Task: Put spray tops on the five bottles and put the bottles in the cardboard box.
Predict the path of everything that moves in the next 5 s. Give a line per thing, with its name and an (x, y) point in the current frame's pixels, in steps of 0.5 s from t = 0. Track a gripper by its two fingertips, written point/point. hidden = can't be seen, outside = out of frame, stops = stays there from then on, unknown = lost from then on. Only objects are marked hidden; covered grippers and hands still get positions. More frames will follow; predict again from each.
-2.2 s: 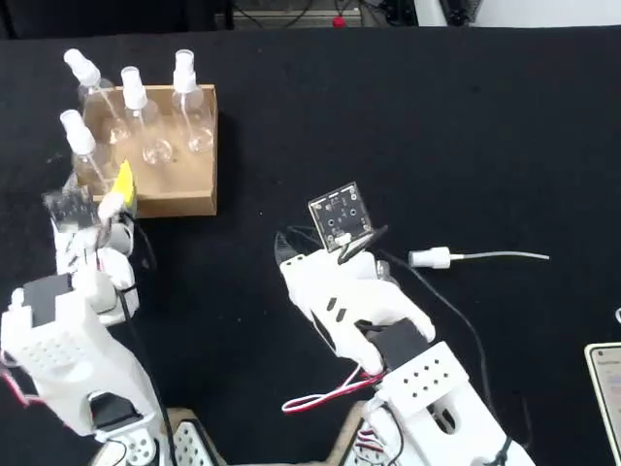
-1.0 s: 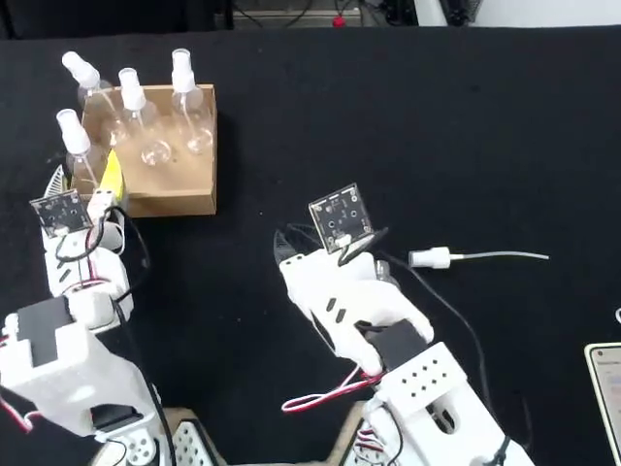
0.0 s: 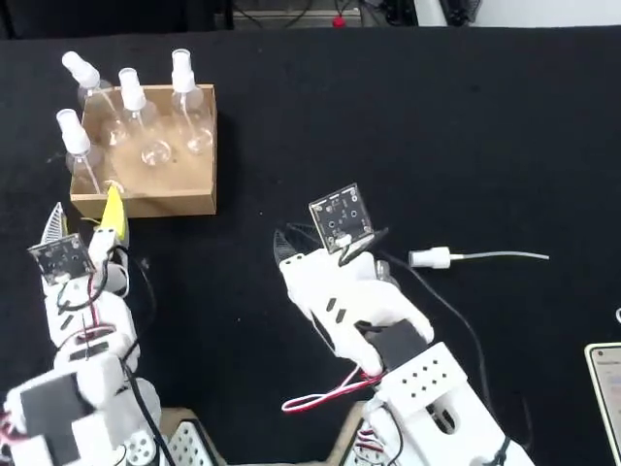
clear plastic bottle: (380, 317) (380, 317) (380, 317) (380, 317) (380, 317) (380, 317) (380, 317) (376, 317) (373, 318) (358, 315) (349, 313)
left gripper: (59, 202)/(114, 184) (65, 218)/(121, 205) (82, 245)/(138, 242) (145, 238)/(200, 250) (177, 238)/(232, 255) (181, 248)/(236, 263) (184, 255)/(240, 270) stops
right gripper: (278, 229)/(287, 224) (278, 229)/(287, 224) (278, 233)/(288, 227) (278, 235)/(288, 229) (293, 236)/(306, 230) (317, 237)/(336, 231) (339, 242)/(362, 236) (352, 262)/(374, 256) (364, 281)/(385, 276) (364, 302)/(380, 295) (358, 303)/(372, 296)

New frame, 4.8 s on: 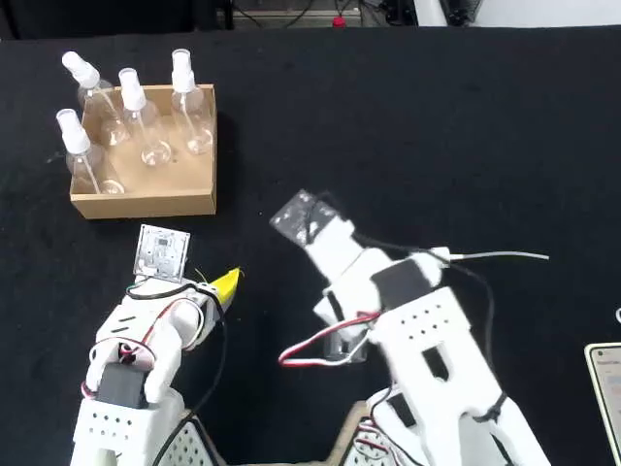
clear plastic bottle: (347, 314) (351, 313) (342, 320) (326, 331) (322, 331) (298, 327) (290, 324) (305, 330) stops
left gripper: (184, 254)/(240, 269) (184, 254)/(240, 269) (185, 255)/(240, 269) (185, 255)/(240, 270) (185, 258)/(239, 273) (175, 261)/(229, 273) (167, 260)/(221, 271) (194, 271)/(243, 292) (238, 290)/(280, 324) (269, 300)/(311, 334) (284, 303)/(335, 329)
right gripper: (351, 304)/(365, 296) (369, 301)/(382, 296) (364, 299)/(377, 295) (345, 306)/(358, 301) (340, 324)/(354, 317) (311, 324)/(324, 315) (320, 284)/(334, 277) (376, 255)/(392, 252) (408, 284)/(423, 283) (444, 307)/(459, 309) (459, 316)/(474, 319)

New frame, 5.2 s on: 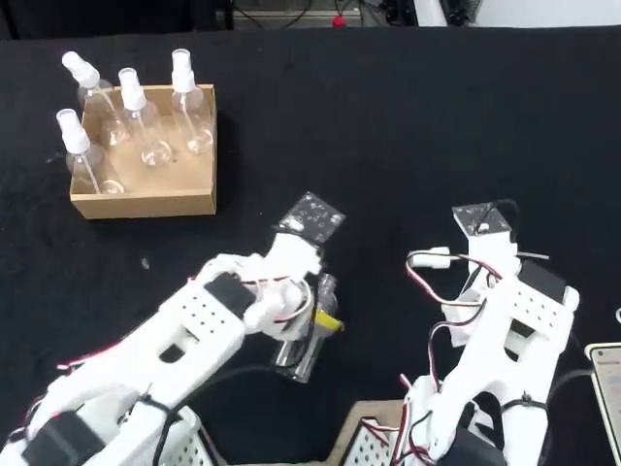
clear plastic bottle: (305, 330) (297, 327) (226, 315) (203, 310) (197, 308) (191, 306) (189, 308) (188, 310) (191, 306) (198, 301) (200, 305)
left gripper: (288, 305)/(343, 326) (283, 306)/(334, 325) (215, 293)/(260, 311) (193, 286)/(237, 305) (187, 283)/(230, 301) (182, 280)/(225, 299) (181, 282)/(223, 302) (179, 285)/(222, 305) (182, 280)/(229, 296) (188, 273)/(239, 282) (189, 274)/(241, 282)
right gripper: (459, 317)/(474, 319) (459, 317)/(474, 319) (451, 318)/(466, 320) (432, 312)/(447, 312) (411, 303)/(426, 302) (394, 296)/(409, 294) (394, 296)/(409, 294) (394, 296)/(409, 294) (394, 296)/(410, 294) (396, 294)/(413, 288) (408, 281)/(419, 258)

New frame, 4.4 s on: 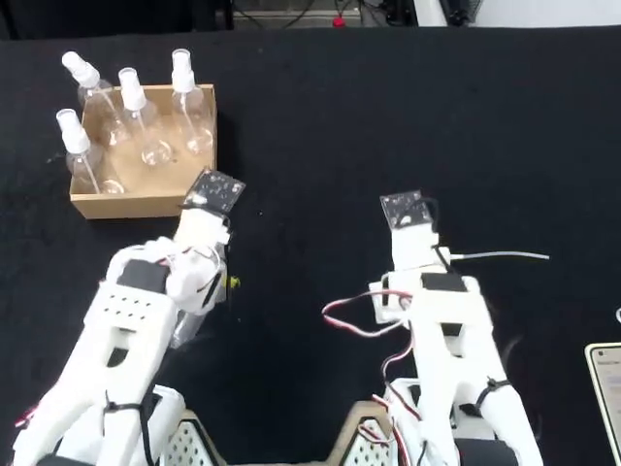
clear plastic bottle: (197, 300) (200, 304) (202, 307) (202, 306) (202, 306) (202, 306) (201, 302) (202, 283) (207, 235) (249, 236) (242, 224)
white spray top with tube: (458, 257) (458, 257) (458, 257) (458, 257) (458, 257) (423, 245) (398, 217) (374, 171) (347, 94) (323, 49) (318, 52)
left gripper: (187, 273)/(239, 282) (188, 274)/(240, 282) (189, 275)/(242, 282) (189, 274)/(242, 282) (189, 274)/(242, 282) (189, 274)/(242, 282) (189, 270)/(242, 278) (189, 250)/(241, 259) (191, 199)/(243, 209) (243, 200)/(290, 219) (232, 187)/(280, 204)
right gripper: (393, 296)/(411, 294) (406, 284)/(417, 264) (420, 267)/(428, 230) (427, 273)/(431, 238) (428, 266)/(430, 249) (406, 231)/(419, 224) (387, 187)/(407, 185) (363, 133)/(389, 131) (332, 51)/(370, 49) (310, 0)/(348, 0) (302, 9)/(341, 1)

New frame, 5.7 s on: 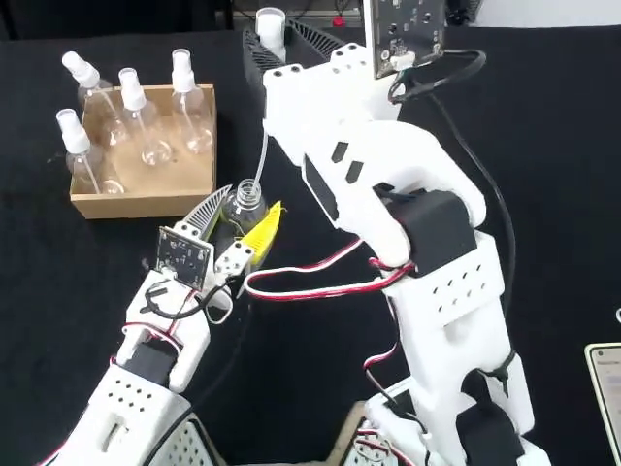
white spray top with tube: (268, 71) (256, 71) (254, 113) (251, 156) (249, 186) (248, 195) (248, 197) (248, 187) stops
right gripper: (247, 29)/(287, 20) (237, 28)/(274, 19) (236, 78)/(271, 68) (235, 128)/(268, 116) (234, 164)/(265, 150) (234, 175)/(263, 162) (236, 179)/(265, 163) (250, 183)/(294, 156) (260, 162)/(286, 146) (269, 140)/(278, 136) (261, 139)/(270, 136)

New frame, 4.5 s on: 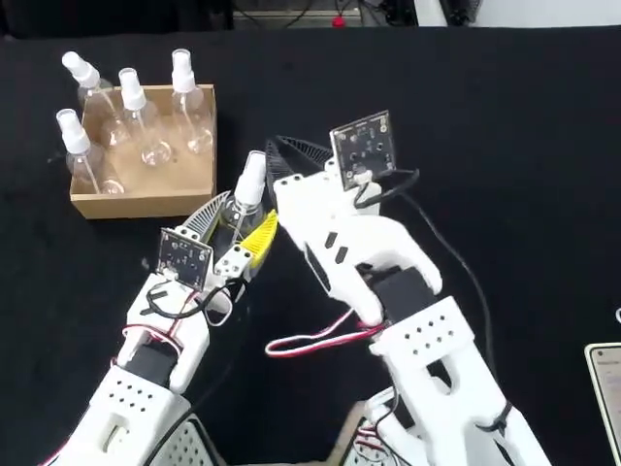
right gripper: (269, 140)/(278, 136) (261, 139)/(270, 136) (254, 139)/(263, 135) (248, 138)/(256, 134) (244, 136)/(252, 131) (241, 137)/(250, 132) (241, 149)/(250, 145) (241, 158)/(249, 154) (242, 166)/(250, 162) (245, 171)/(255, 166) (255, 178)/(270, 167)

